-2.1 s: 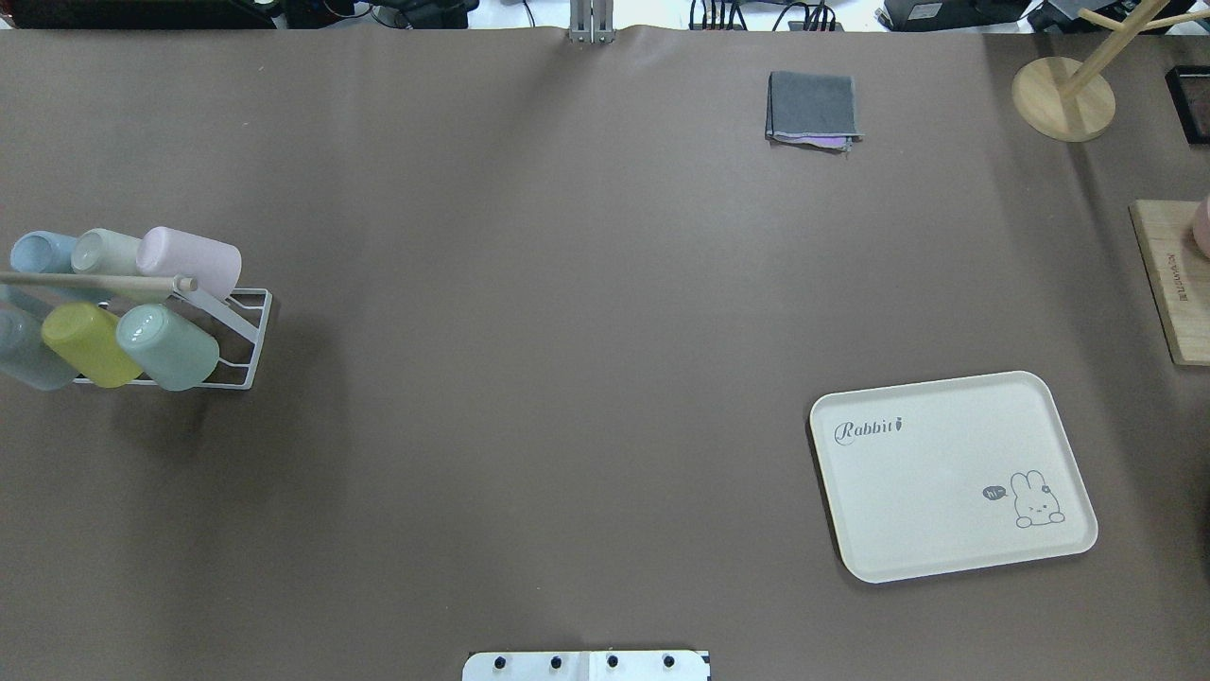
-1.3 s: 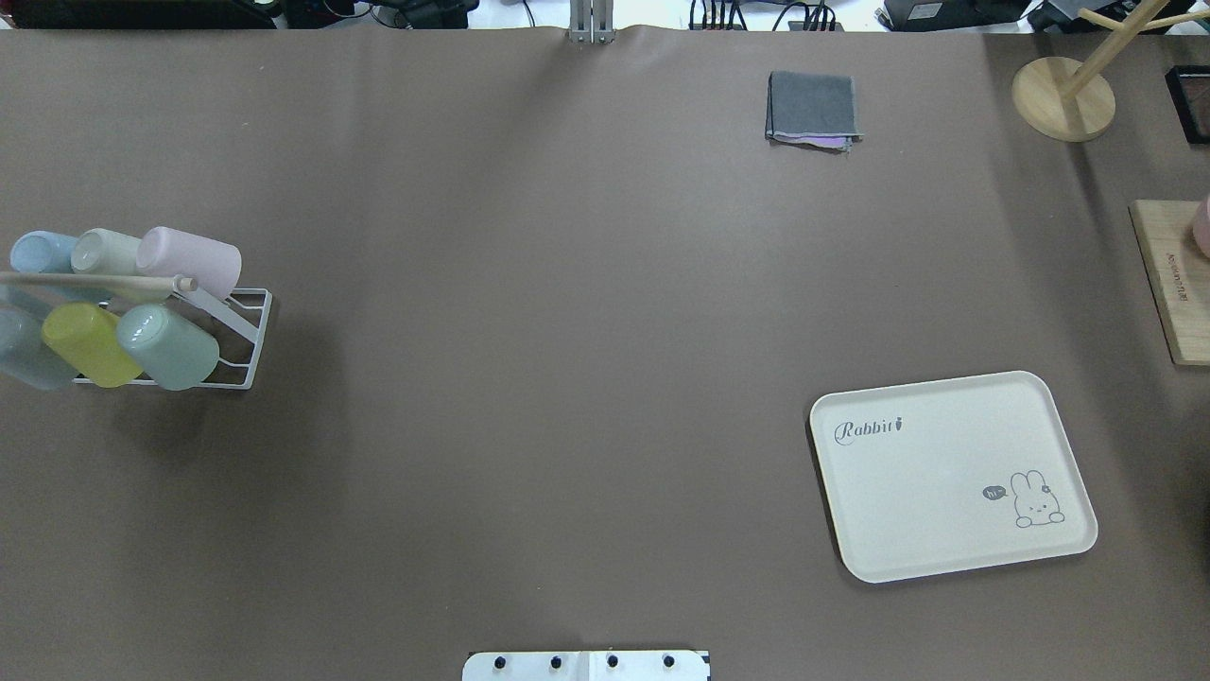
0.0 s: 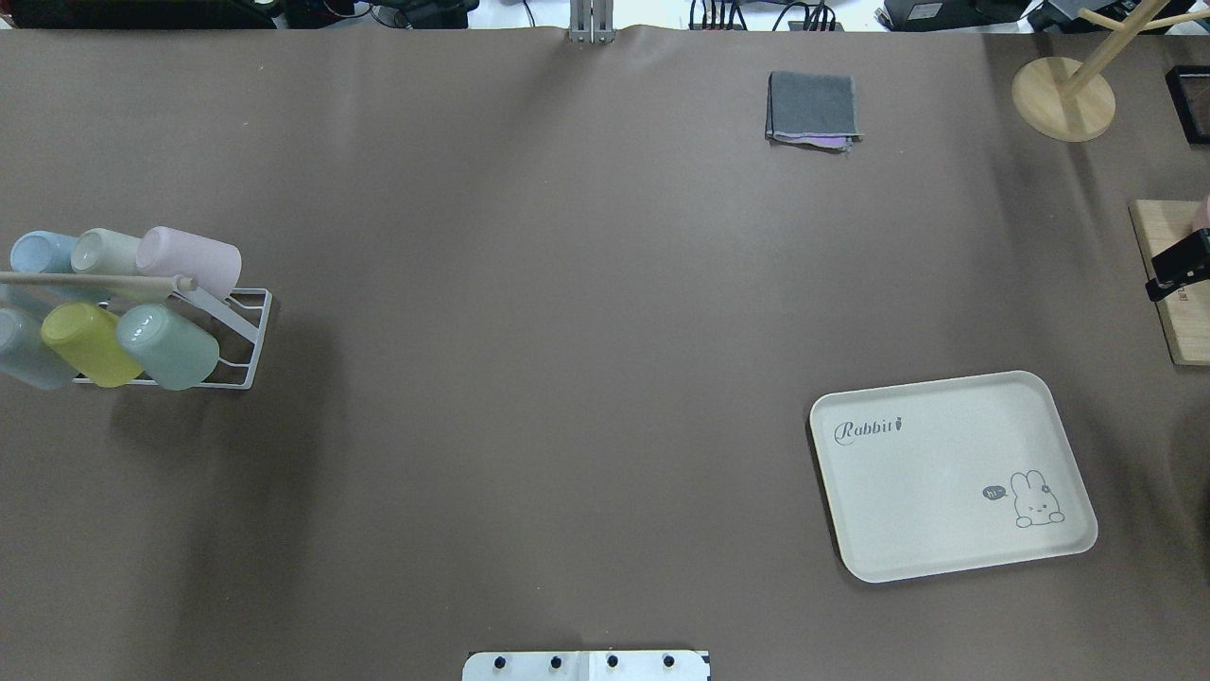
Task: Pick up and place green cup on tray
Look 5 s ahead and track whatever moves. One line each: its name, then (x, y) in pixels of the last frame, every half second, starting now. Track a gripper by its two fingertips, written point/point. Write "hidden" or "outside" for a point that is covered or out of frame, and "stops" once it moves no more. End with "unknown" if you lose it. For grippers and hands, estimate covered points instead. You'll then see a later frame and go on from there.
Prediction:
robot's left gripper: outside outside outside outside outside/(5, 412) outside/(36, 422) (28, 418)/(99, 451) (45, 432)/(117, 467) (75, 449)/(146, 482) (90, 454)/(162, 491) (79, 436)/(149, 493)
robot's right gripper: (1155, 295)/outside (1115, 333)/(1192, 330) (1097, 363)/(1168, 362) (1060, 381)/(1132, 382) (1038, 400)/(1106, 401) (1035, 411)/(1096, 412) (1040, 420)/(1088, 421) (1042, 426)/(1083, 426) (1045, 426)/(1075, 426) stops

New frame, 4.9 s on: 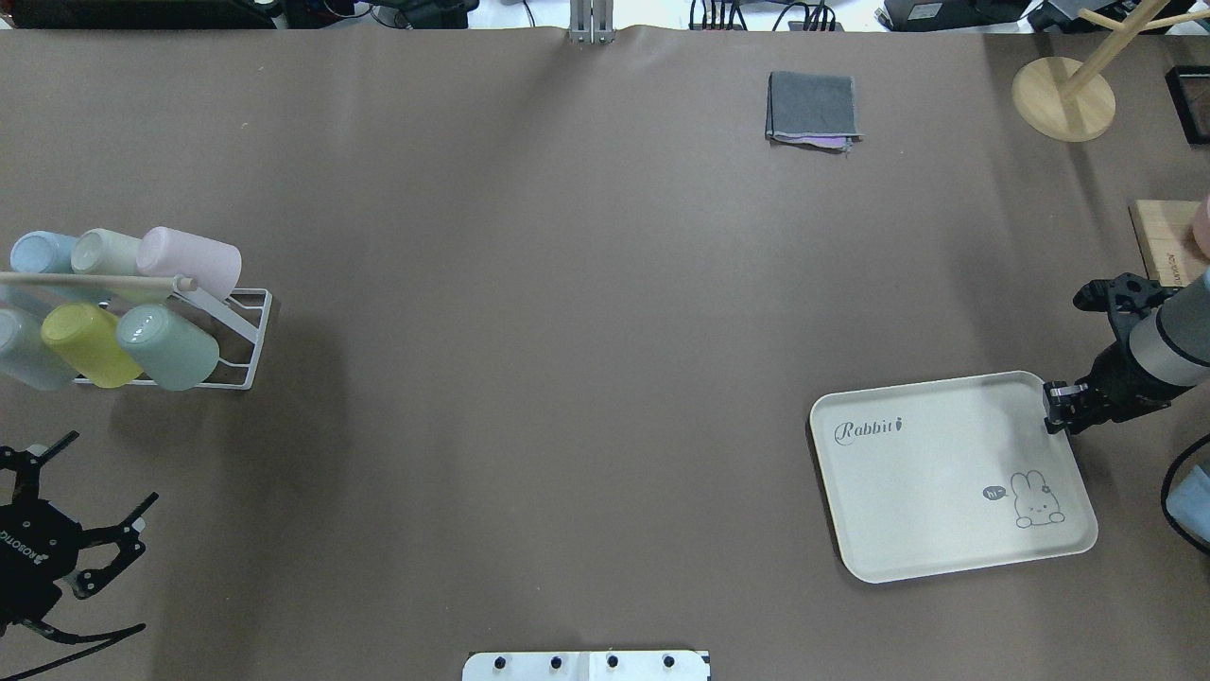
white rabbit tray: (953, 475) (953, 475) (955, 475) (951, 464) (946, 454) (926, 445) (911, 412) (895, 377) (879, 348) (819, 310) (729, 301)
robot's left gripper: (81, 439)/(153, 495) (81, 424)/(122, 478) (107, 431)/(97, 465) (137, 443)/(94, 461) (141, 445)/(82, 451) (155, 448)/(91, 451) (186, 437)/(125, 442) (179, 418)/(115, 425) (173, 404)/(106, 411) (192, 405)/(125, 413) (193, 395)/(126, 404)
robot's right gripper: (1050, 426)/(1070, 427) (1053, 428)/(1069, 428) (1054, 428)/(1066, 428) (1057, 427)/(1062, 427) (1053, 425)/(1058, 425) (1036, 414)/(1041, 414) (1016, 382)/(1020, 382) (1021, 346)/(1025, 347) (1015, 322)/(1019, 322) (958, 285)/(962, 286) (857, 266)/(860, 267)

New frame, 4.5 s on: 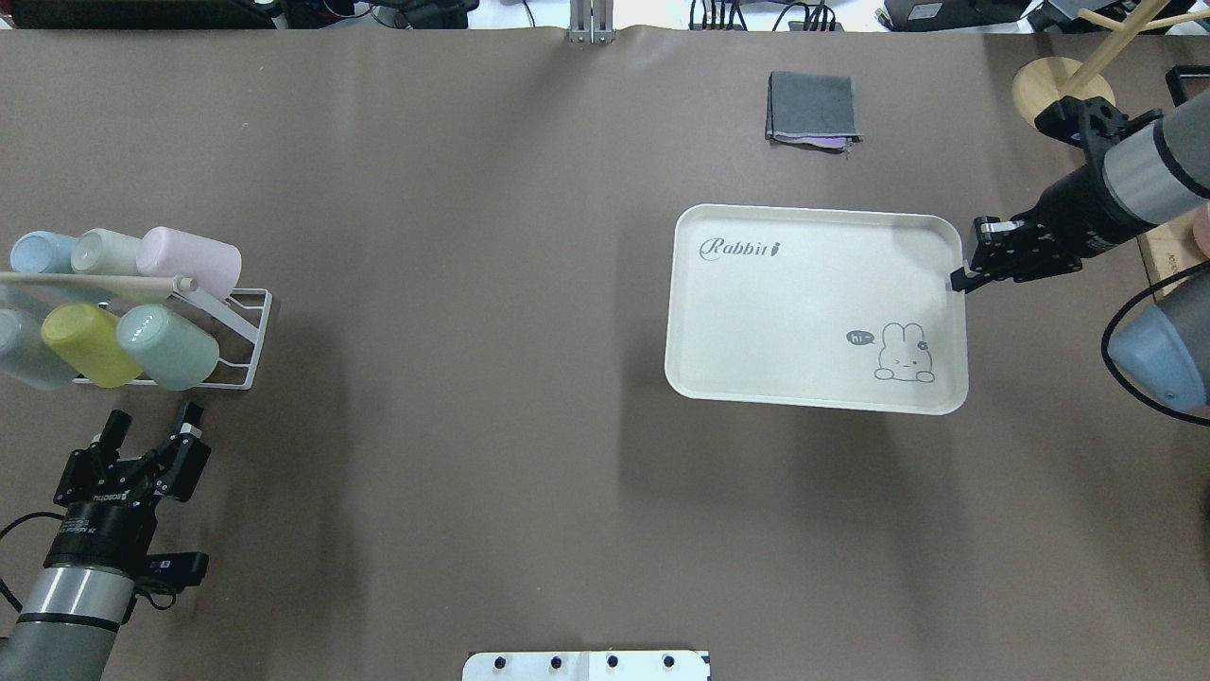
white rabbit tray: (817, 308) (726, 301) (636, 293) (568, 329) (548, 362) (552, 368) stops
robot's left gripper: (193, 405)/(125, 413) (192, 394)/(126, 404) (188, 391)/(121, 402) (192, 392)/(125, 402) (200, 389)/(135, 401) (203, 381)/(142, 394) (198, 373)/(134, 387) (200, 362)/(137, 377) (198, 358)/(141, 373) (205, 362)/(142, 377) (206, 364)/(138, 377)
robot's right gripper: (955, 285)/(959, 285) (853, 265)/(857, 266) (763, 260)/(767, 261) (694, 299)/(698, 299) (672, 325)/(676, 325) (673, 331)/(677, 331) (659, 319)/(693, 323) (722, 280)/(785, 289) (845, 239)/(908, 247) (993, 261)/(1059, 264) (1119, 283)/(1192, 288)

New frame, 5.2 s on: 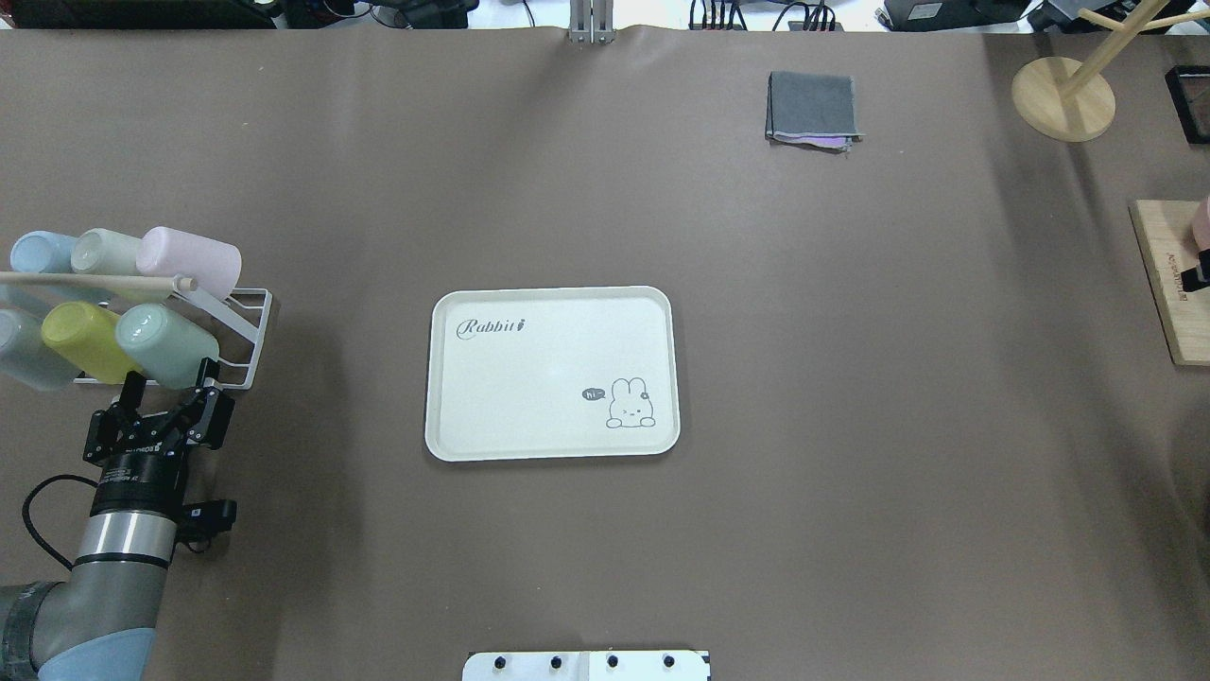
robot's left gripper: (211, 362)/(141, 375) (218, 356)/(146, 368) (214, 357)/(141, 369) (211, 359)/(139, 370) (210, 357)/(139, 368) (207, 354)/(143, 364) (206, 351)/(139, 362) (205, 349)/(134, 361) (202, 345)/(137, 356) (205, 343)/(145, 353) (204, 342)/(150, 351)
robot's right gripper: (1192, 283)/outside outside outside outside outside outside outside outside outside stops

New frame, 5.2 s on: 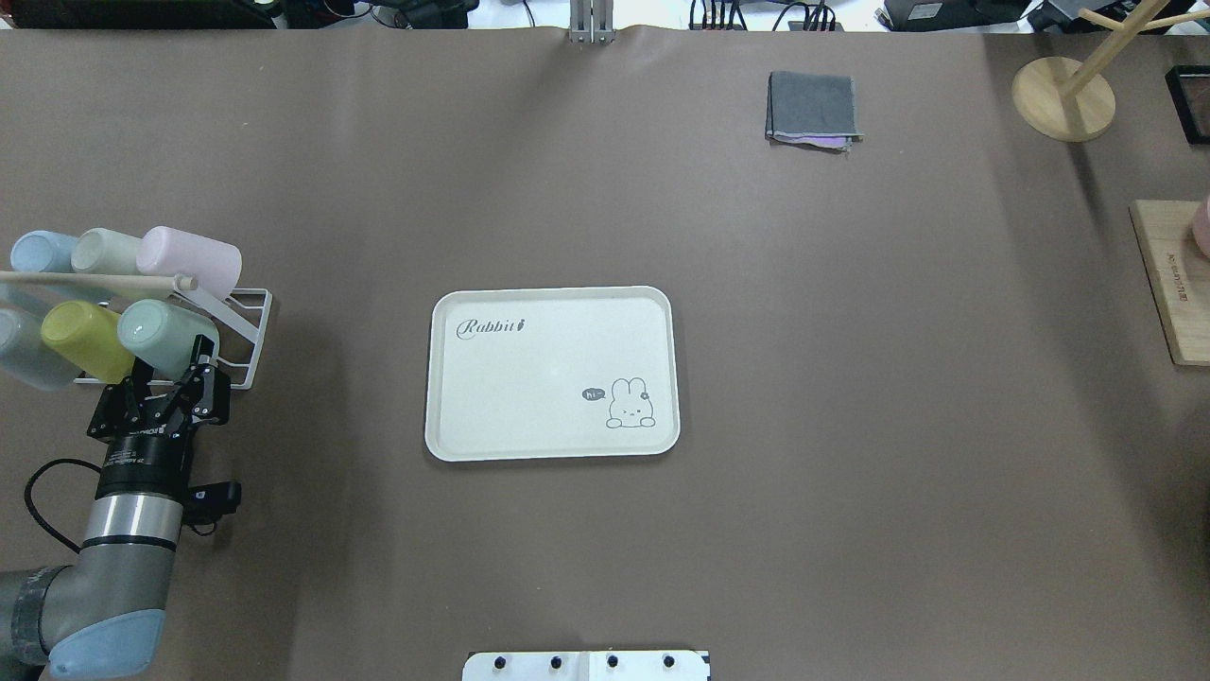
green cup: (168, 340) (151, 333) (133, 326) (115, 319) (103, 310) (89, 297) (94, 303) (111, 321) (136, 333) (213, 369) (289, 383)
robot's left gripper: (204, 340)/(152, 350) (206, 335)/(152, 345) (189, 330)/(134, 341) (156, 320)/(98, 333) (144, 312)/(86, 324) (129, 299)/(79, 315) (103, 286)/(97, 319) (94, 301)/(144, 344) (101, 314)/(171, 353) (178, 352)/(246, 383) (257, 371)/(320, 395)

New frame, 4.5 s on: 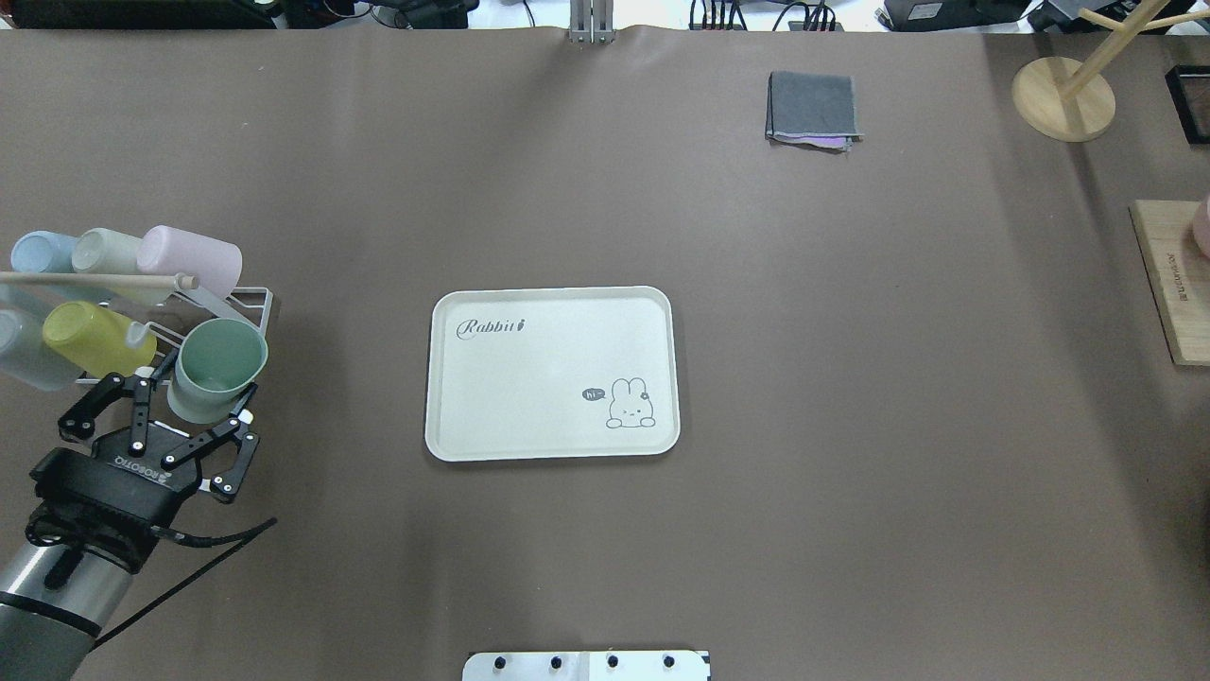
green cup: (216, 371) (291, 383) (366, 395) (423, 359) (480, 309) (512, 294) (530, 300) (532, 308) stops
robot's left gripper: (181, 353)/(249, 384) (260, 372)/(323, 395) (338, 389)/(396, 404) (395, 362)/(450, 371) (458, 301)/(512, 306) (490, 289)/(544, 294) (504, 298)/(559, 304) (504, 304)/(564, 311) (503, 309)/(565, 316) (501, 314)/(571, 322) (488, 303)/(561, 313)

